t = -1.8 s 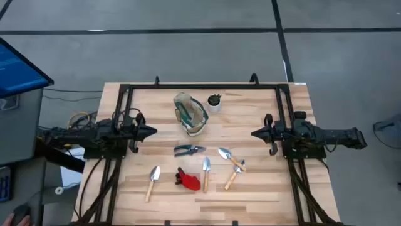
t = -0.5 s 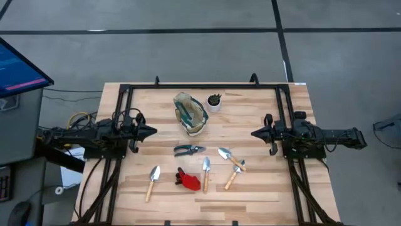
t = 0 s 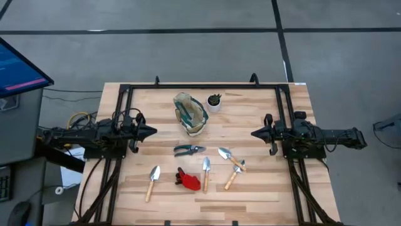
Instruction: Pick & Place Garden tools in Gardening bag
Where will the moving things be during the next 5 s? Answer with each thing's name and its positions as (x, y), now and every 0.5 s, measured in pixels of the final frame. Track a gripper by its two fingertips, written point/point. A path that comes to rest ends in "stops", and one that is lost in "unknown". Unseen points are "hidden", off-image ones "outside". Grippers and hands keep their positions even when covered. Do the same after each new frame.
robot's left gripper: (157, 130)/(157, 131) (156, 129)/(156, 130) (151, 123)/(151, 124) (143, 119)/(142, 119) (138, 113)/(138, 113) (138, 111)/(138, 112) (140, 111)/(139, 113) (149, 115)/(148, 116) (151, 124)/(149, 127) (166, 162)/(162, 167) (181, 183)/(174, 192)
robot's right gripper: (251, 133)/(251, 133) (251, 129)/(251, 129) (251, 124)/(251, 124) (252, 122)/(252, 122) (257, 111)/(257, 111) (248, 115)/(250, 112) (236, 146)/(241, 139) (211, 155)/(211, 144) (195, 176)/(196, 164) (204, 174)/(209, 160) (213, 173)/(219, 158)

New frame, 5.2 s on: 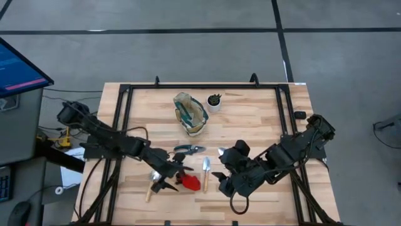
red and black gardening gloves: (188, 180) (188, 180) (189, 181) (181, 141) (181, 121) (188, 114) (191, 111) (191, 111) (191, 111) (190, 109) (186, 105)
robot's left gripper: (187, 178)/(179, 190) (192, 176)/(186, 188) (189, 178)/(185, 188) (189, 164)/(188, 165) (185, 109)/(185, 110) (192, 110)/(192, 111) (189, 105)/(189, 107) (190, 107)/(189, 109) (191, 104)/(188, 110) (189, 99)/(185, 108) (185, 99)/(182, 108)
robot's right gripper: (212, 173)/(219, 158) (213, 175)/(220, 161) (213, 175)/(220, 160) (216, 163)/(224, 148) (223, 149)/(231, 135) (223, 145)/(232, 132) (224, 144)/(233, 131) (225, 144)/(234, 130) (225, 144)/(234, 131) (225, 142)/(234, 129) (223, 139)/(232, 126)

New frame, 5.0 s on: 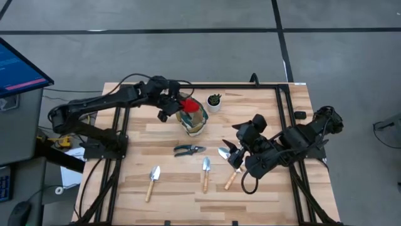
red and black gardening gloves: (186, 105) (186, 108) (187, 110) (189, 111) (190, 112) (192, 112) stops
robot's left gripper: (185, 99)/(182, 108) (186, 99)/(182, 109) (186, 99)/(183, 109) (188, 97)/(186, 108) (191, 100)/(189, 112) (187, 92)/(188, 109) (153, 107)/(158, 119) (153, 143)/(160, 151) (145, 167)/(155, 173) (146, 182)/(157, 186) (145, 186)/(156, 191)
robot's right gripper: (223, 139)/(232, 126) (222, 142)/(230, 129) (222, 142)/(230, 129) (219, 141)/(231, 124) (219, 142)/(230, 125) (217, 132)/(229, 116) (219, 122)/(232, 108) (222, 119)/(235, 105) (225, 125)/(236, 109) (225, 131)/(236, 114) (226, 136)/(236, 119)

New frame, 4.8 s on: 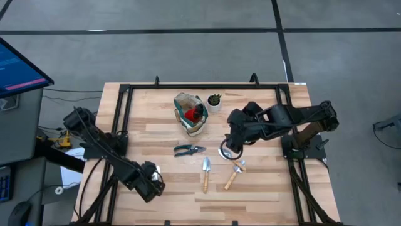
trowel with wooden handle: (152, 182) (152, 182) (153, 182) (156, 181) (159, 165) (165, 147) (171, 133) (172, 133) (176, 131) stops
robot's left gripper: (146, 184)/(157, 189) (144, 185)/(155, 190) (146, 188)/(151, 191) (150, 188)/(151, 189) (156, 175)/(157, 175) (166, 143)/(166, 142) (172, 136)/(172, 134) (174, 136)/(174, 134) (179, 136)/(179, 134) (180, 131)/(180, 129) (181, 131)/(181, 128)
robot's right gripper: (225, 134)/(236, 117) (226, 139)/(236, 121) (226, 139)/(236, 121) (226, 138)/(236, 121) (214, 142)/(218, 121) (192, 156)/(190, 132) (173, 160)/(171, 138) (171, 154)/(169, 136) (171, 147)/(169, 130) (170, 143)/(169, 133) (171, 137)/(170, 133)

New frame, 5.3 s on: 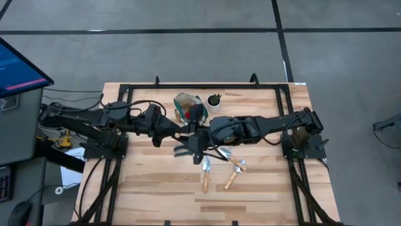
trowel with wooden handle: (180, 130) (187, 127) (188, 125) (188, 124) (185, 125) (185, 123) (185, 122) (184, 107) (181, 104) (177, 104) (177, 104)
robot's left gripper: (181, 131)/(180, 126) (180, 133)/(177, 134) (181, 122)/(179, 133) (188, 120)/(186, 132) (189, 115)/(188, 127) (191, 117)/(189, 128) (190, 121)/(190, 124) (188, 103)/(189, 105) (177, 101)/(178, 102) (173, 100)/(174, 101) (177, 97)/(177, 99)
robot's right gripper: (173, 135)/(173, 132) (183, 131)/(182, 127) (183, 129)/(183, 125) (182, 126)/(182, 122) (180, 128)/(179, 124) (179, 128)/(179, 124) (179, 128)/(179, 124) (193, 111)/(194, 97) (231, 110)/(230, 94) (230, 117)/(229, 104) (230, 115)/(229, 104)

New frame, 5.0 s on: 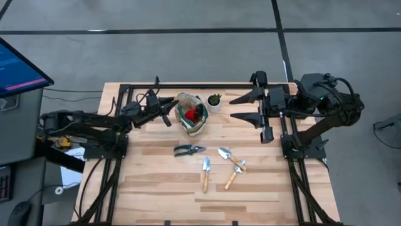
trowel with wooden handle: (177, 104) (178, 105) (177, 107) (175, 108) (176, 111) (176, 114) stops
robot's left gripper: (177, 97)/(177, 99) (179, 99)/(180, 100) (174, 102)/(175, 103) (174, 101)/(175, 102) (178, 105)/(179, 106) (178, 105)/(179, 108) (178, 105)/(181, 112) (172, 101)/(176, 114) (171, 108)/(175, 122) (166, 139)/(165, 150) (151, 156)/(151, 158)
robot's right gripper: (230, 115)/(229, 104) (229, 109)/(229, 100) (229, 107)/(229, 98) (222, 108)/(223, 99) (218, 107)/(219, 99) (218, 107)/(219, 98) (218, 111)/(221, 96) (224, 110)/(228, 99) (222, 117)/(226, 107) (195, 141)/(194, 130) (180, 157)/(179, 147)

